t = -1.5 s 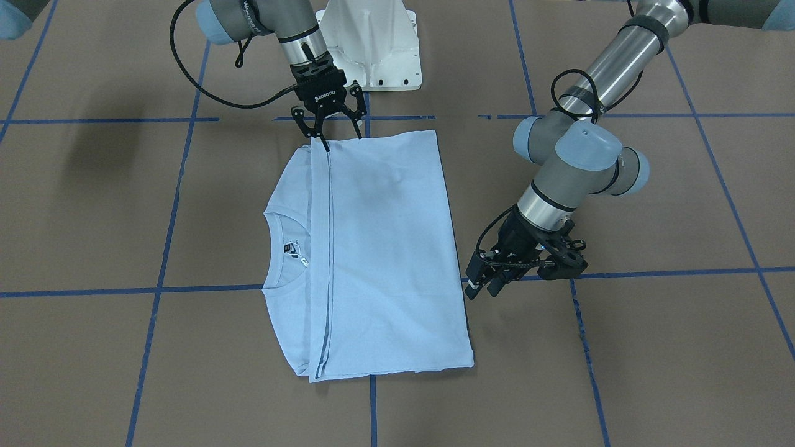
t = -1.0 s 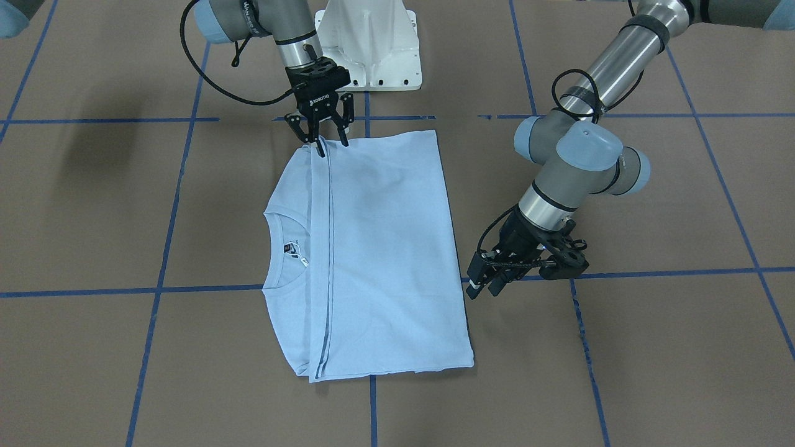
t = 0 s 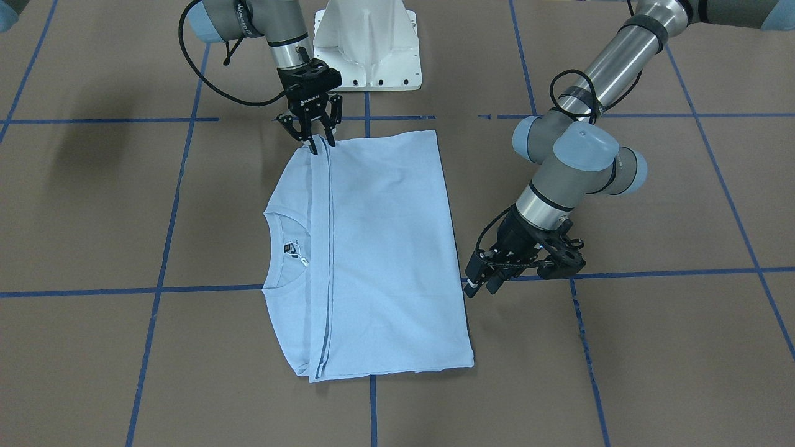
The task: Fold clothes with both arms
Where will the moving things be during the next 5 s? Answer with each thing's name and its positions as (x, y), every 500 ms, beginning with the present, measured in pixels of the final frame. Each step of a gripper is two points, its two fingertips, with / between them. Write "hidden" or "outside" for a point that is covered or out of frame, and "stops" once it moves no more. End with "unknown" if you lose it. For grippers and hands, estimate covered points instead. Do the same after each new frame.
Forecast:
robot's right gripper: (333, 148)/(316, 155) (331, 146)/(317, 153) (326, 148)/(323, 150) (312, 145)/(311, 145) (301, 147)/(299, 148) (298, 143)/(279, 151) (304, 153)/(283, 161) (317, 166)/(302, 173) (312, 169)/(307, 172) (304, 171)/(304, 171) (290, 172)/(290, 172)

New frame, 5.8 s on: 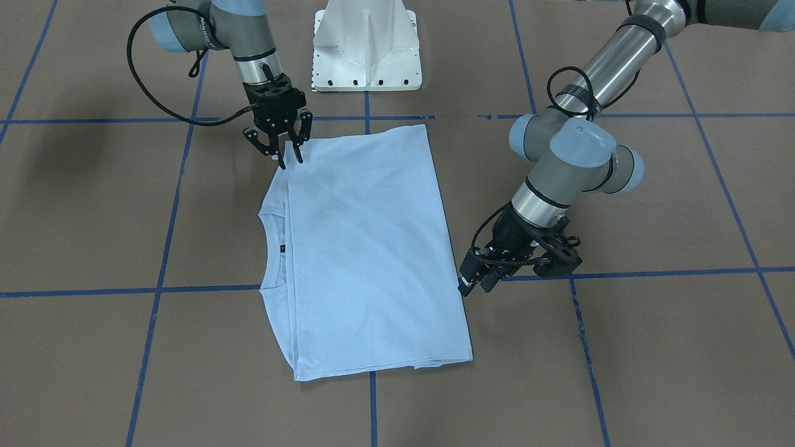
robot's left gripper: (483, 292)/(462, 295) (483, 292)/(461, 295) (483, 292)/(461, 295) (483, 292)/(461, 295) (483, 292)/(461, 295) (482, 291)/(461, 294) (481, 290)/(460, 294) (482, 290)/(461, 293) (482, 290)/(461, 293) (474, 279)/(453, 282) (439, 205)/(418, 208)
robot's right gripper: (297, 165)/(287, 169) (310, 156)/(275, 165) (318, 151)/(280, 155) (318, 150)/(284, 151) (318, 150)/(287, 150) (314, 154)/(286, 153) (313, 154)/(287, 153) (312, 153)/(293, 152) (302, 152)/(300, 152) (303, 149)/(301, 149) (302, 146)/(301, 146)

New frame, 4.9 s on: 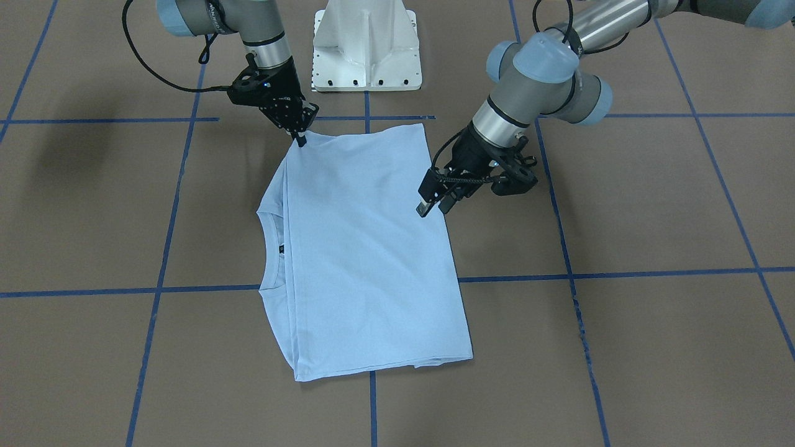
light blue T-shirt: (363, 253) (361, 250) (360, 247) (359, 245) (358, 245) (358, 244) (358, 243) (358, 243) (354, 226) (349, 209) (345, 198)
robot's left gripper: (441, 217)/(421, 219) (429, 155)/(410, 159) (430, 142)/(411, 148) (434, 139)/(416, 146) (430, 129)/(413, 137) (428, 124)/(411, 131) (425, 125)/(413, 130) (417, 124)/(417, 124) (424, 109)/(424, 109) (410, 85)/(409, 85) (416, 94)/(416, 94)
robot's right gripper: (303, 146)/(301, 146) (300, 144)/(298, 144) (301, 141)/(300, 140) (304, 136)/(303, 135) (306, 133)/(304, 133) (305, 134)/(304, 134) (305, 134)/(303, 134) (305, 134)/(303, 134) (302, 123)/(300, 123) (300, 89)/(298, 89) (296, 95)/(294, 95)

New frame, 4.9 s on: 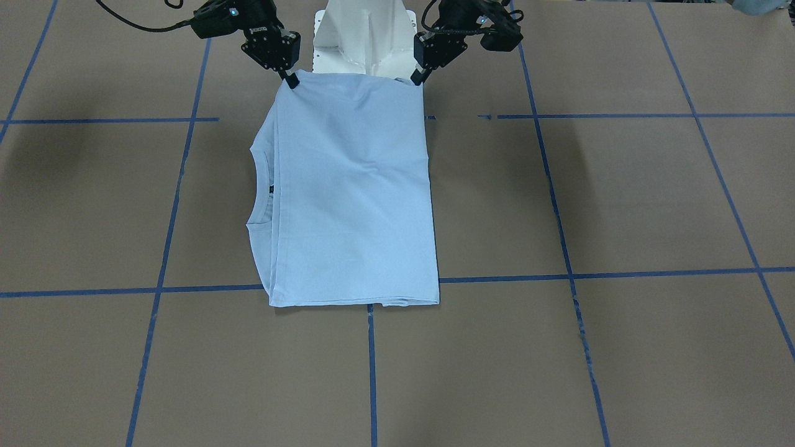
light blue T-shirt: (345, 194) (346, 220) (348, 237) (350, 246) (350, 258) stops
robot's left gripper: (414, 86)/(414, 86) (425, 139)/(425, 139) (424, 185)/(423, 185) (437, 240)/(436, 240) (454, 317)/(437, 321) (491, 317)/(451, 322) (591, 302)/(545, 293) (761, 287)/(704, 270) outside outside outside
robot's right gripper: (296, 88)/(294, 88) (303, 150)/(301, 150) (294, 215)/(292, 215) (305, 256)/(304, 255) (300, 302)/(279, 296) (262, 328)/(215, 321) (116, 321)/(62, 326) outside outside outside outside

